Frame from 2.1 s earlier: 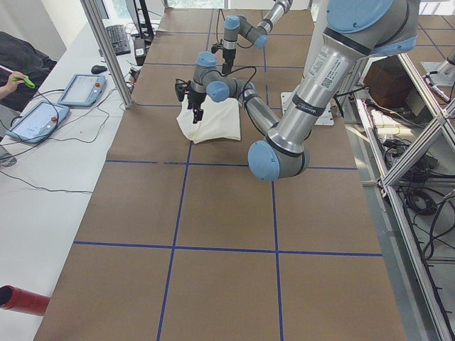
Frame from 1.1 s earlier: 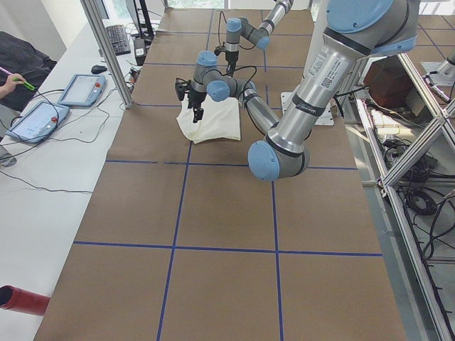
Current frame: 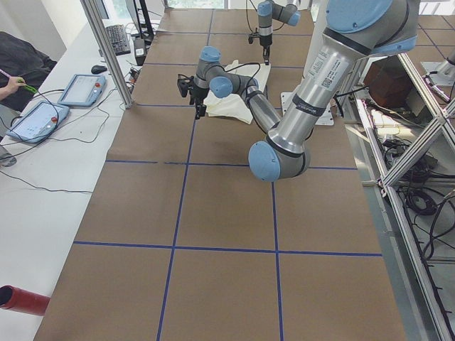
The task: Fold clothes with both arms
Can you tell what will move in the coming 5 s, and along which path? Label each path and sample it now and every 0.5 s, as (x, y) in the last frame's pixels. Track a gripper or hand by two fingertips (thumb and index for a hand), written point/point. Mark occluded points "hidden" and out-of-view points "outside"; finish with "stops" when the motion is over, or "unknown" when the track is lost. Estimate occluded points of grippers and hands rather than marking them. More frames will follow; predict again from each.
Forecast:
cream cloth garment: (237, 92) (240, 91) (242, 90) (242, 90) (242, 90) (242, 90) (242, 90) (240, 91) (236, 95) (231, 99) (223, 102)
robot's left gripper: (197, 119)/(192, 106) (200, 117)/(195, 103) (227, 118)/(220, 105) (254, 118)/(246, 107) (254, 120)/(247, 110) (252, 123)/(245, 114) (251, 123)/(246, 116) (248, 120)/(248, 120) (240, 120)/(240, 120) (211, 125)/(211, 125) (183, 121)/(183, 121)
robot's right gripper: (267, 66)/(267, 66) (278, 67)/(279, 65) (267, 68)/(269, 63) (253, 62)/(257, 58) (252, 62)/(255, 58) (252, 62)/(255, 58) stops

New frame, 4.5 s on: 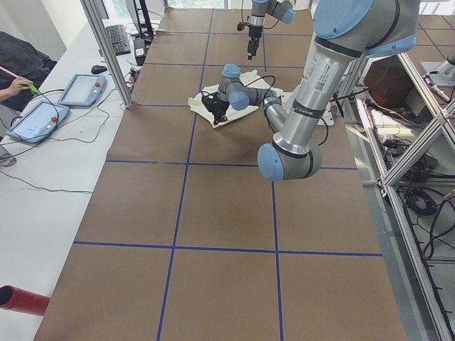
cream cloth garment: (232, 99) (224, 101) (216, 104) stops
robot's left gripper: (215, 124)/(214, 124) (185, 122)/(185, 122) (173, 115)/(173, 115) (172, 118)/(170, 112) (176, 119)/(173, 105) (189, 112)/(187, 98) (195, 111)/(193, 97) (199, 113)/(197, 99) (201, 115)/(199, 101) stops
robot's right gripper: (250, 61)/(254, 57) (249, 60)/(253, 56) (248, 60)/(252, 57) (247, 62)/(251, 58) (241, 68)/(246, 63) (238, 80)/(242, 73) (245, 92)/(246, 82) (252, 96)/(251, 85) stops

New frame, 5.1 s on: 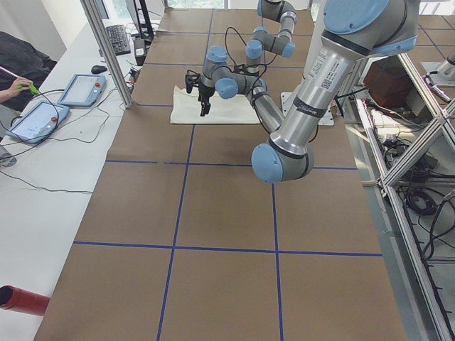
robot's left gripper: (202, 116)/(200, 102) (203, 116)/(201, 102) (205, 115)/(202, 102) (206, 115)/(204, 101) (209, 115)/(206, 101) (236, 118)/(230, 105) (258, 122)/(249, 112) (261, 124)/(253, 115) (261, 123)/(256, 118) (261, 122)/(259, 120) (261, 121)/(260, 121)
robot's right gripper: (253, 96)/(250, 84) (251, 93)/(249, 82) (248, 90)/(247, 78) (248, 85)/(246, 73) (245, 83)/(243, 73) (243, 79)/(241, 70) (242, 76)/(241, 67) (242, 75)/(241, 67) (242, 75)/(241, 67) (242, 75)/(241, 67) (245, 77)/(246, 69)

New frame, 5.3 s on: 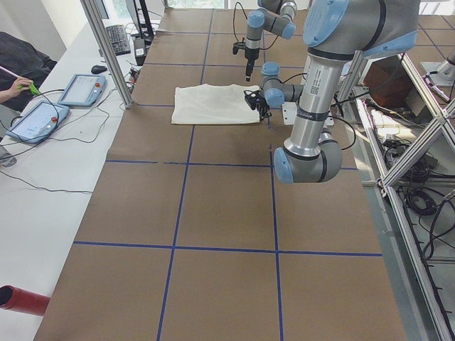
cream cloth garment: (216, 104) (216, 104) (216, 104) (217, 104) (217, 104) (217, 104) (217, 104) (225, 104) (233, 106) (233, 107) (227, 109)
robot's left gripper: (261, 120)/(261, 120) (262, 119)/(261, 118) (262, 117)/(261, 117) (262, 117)/(261, 116) (262, 117)/(261, 116) (262, 117)/(261, 116) (262, 116)/(261, 116) (270, 108)/(270, 108) (283, 100)/(282, 99) (274, 98)/(274, 98) (247, 96)/(246, 95)
robot's right gripper: (249, 82)/(251, 74) (250, 90)/(253, 82) (250, 93)/(253, 85) (250, 94)/(253, 86) (250, 94)/(252, 89) (251, 93)/(252, 91) (252, 92)/(252, 91) (254, 88)/(255, 87) (263, 84)/(263, 83) (255, 84)/(255, 84) (236, 85)/(237, 85)

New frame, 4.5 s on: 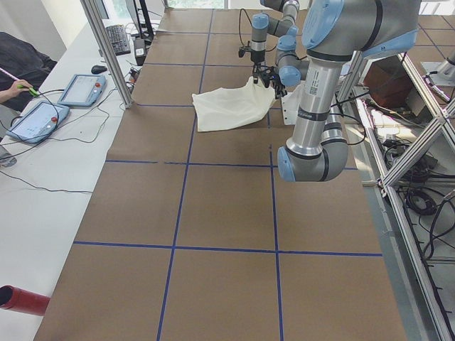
cream cloth garment: (234, 107) (227, 109) (221, 111) (217, 112) stops
human hand on the left: (26, 83)/(31, 88) (24, 80)/(29, 85) (23, 77)/(28, 82) (17, 73)/(22, 80) (11, 70)/(17, 79) (11, 70)/(17, 78) (11, 69)/(18, 77) (8, 67)/(15, 75) stops
robot's left gripper: (276, 98)/(276, 98) (249, 96)/(249, 95) (226, 102)/(226, 101) (215, 107)/(214, 106) (208, 110)/(208, 110) (193, 118)/(192, 113) (187, 124)/(184, 111) stops
robot's right gripper: (256, 84)/(256, 84) (238, 85)/(238, 85) (224, 90)/(225, 90) (216, 92)/(216, 92) (210, 93)/(211, 92) (203, 89)/(207, 86) (203, 86)/(210, 80) (221, 97)/(226, 88) (224, 105)/(226, 94) (218, 104)/(219, 92) (203, 100)/(205, 89)

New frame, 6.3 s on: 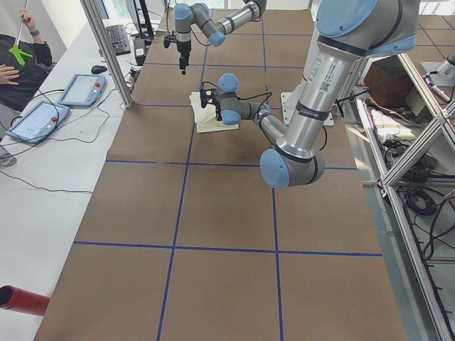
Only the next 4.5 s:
cream cloth garment: (215, 112) (215, 112) (215, 112) (217, 110) (220, 109) (223, 109) stops
human hand on the left: (13, 67)/(19, 72) (17, 73)/(24, 77) (22, 78)/(29, 83) (23, 81)/(31, 87) stops
human hand on the right: (22, 18)/(21, 12) (19, 19)/(18, 13) (16, 20)/(14, 14) (14, 21)/(11, 16) stops
robot's left gripper: (217, 117)/(215, 102) (217, 120)/(216, 104) (223, 119)/(222, 103) (234, 116)/(233, 101) (247, 119)/(246, 103) (255, 115)/(255, 100) (254, 115)/(254, 99) (223, 125)/(227, 109) (188, 149)/(197, 134) (164, 204)/(179, 187)
robot's right gripper: (185, 75)/(188, 67) (185, 72)/(188, 64) (185, 71)/(187, 63) (184, 70)/(187, 62) (183, 68)/(186, 60) (182, 68)/(185, 60) (185, 66)/(188, 58) (196, 55)/(197, 48) (206, 35)/(205, 27) (220, 16)/(218, 10)

